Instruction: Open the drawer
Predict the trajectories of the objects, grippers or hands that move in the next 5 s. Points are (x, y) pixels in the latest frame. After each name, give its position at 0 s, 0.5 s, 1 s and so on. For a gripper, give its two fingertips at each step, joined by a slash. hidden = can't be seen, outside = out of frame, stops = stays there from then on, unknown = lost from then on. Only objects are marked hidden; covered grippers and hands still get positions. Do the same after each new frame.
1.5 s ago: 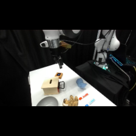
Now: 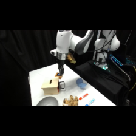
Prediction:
wooden drawer with red front and black handle: (54, 86) (54, 86) (54, 86) (54, 86) (54, 86) (54, 86) (57, 86) (62, 85) (66, 85) stops
black robot gripper: (61, 75)/(60, 72) (63, 78)/(62, 77) (63, 81)/(62, 80) (62, 83)/(62, 82) (62, 85)/(61, 84) (63, 88)/(62, 87) (66, 89)/(66, 88) (71, 89)/(71, 88) (75, 87)/(73, 85) (73, 80)/(70, 76) (72, 74)/(67, 69)

